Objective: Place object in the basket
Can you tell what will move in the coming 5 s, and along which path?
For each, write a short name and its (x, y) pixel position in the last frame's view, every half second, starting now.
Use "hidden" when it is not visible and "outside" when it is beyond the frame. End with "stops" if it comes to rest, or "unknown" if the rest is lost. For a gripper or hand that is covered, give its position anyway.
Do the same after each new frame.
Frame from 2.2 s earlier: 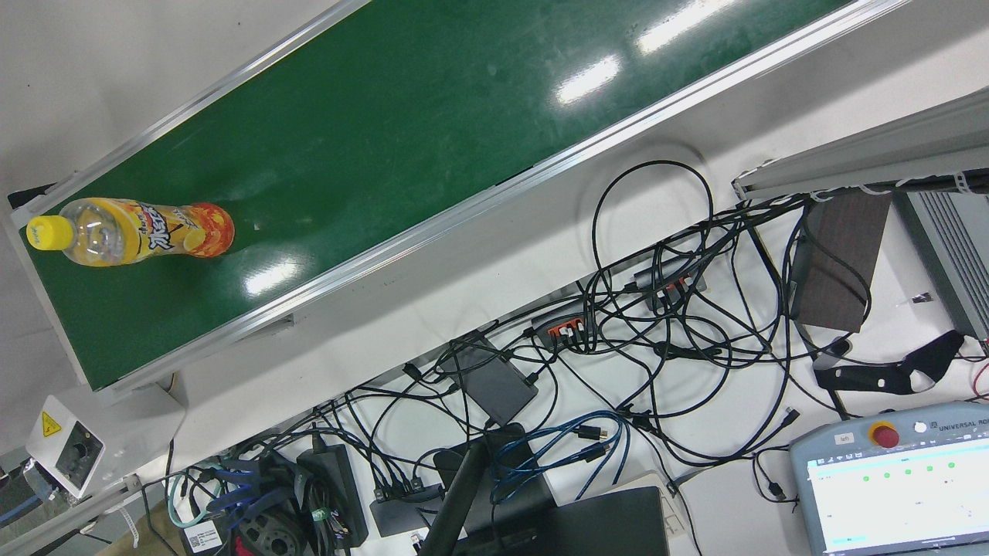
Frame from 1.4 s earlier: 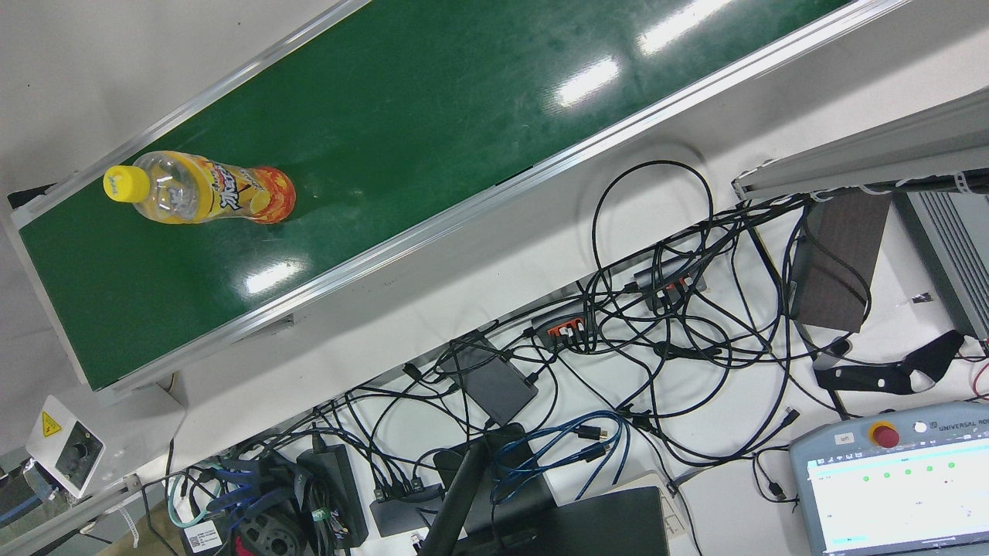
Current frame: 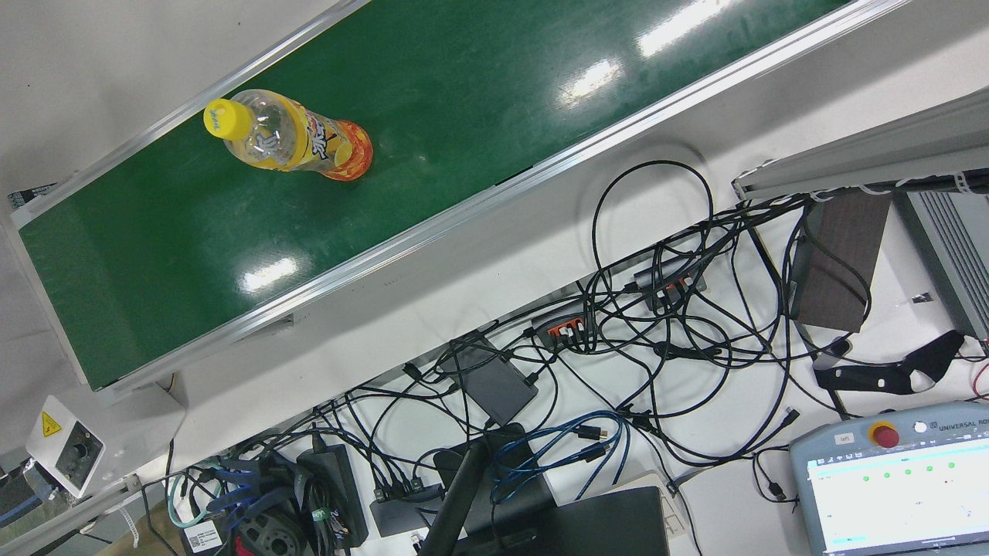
iced tea bottle with yellow cap: (292, 136) (335, 111) (378, 86) (417, 63) (447, 45) (476, 27) (520, 16) (573, 9) (626, 2) hidden hidden

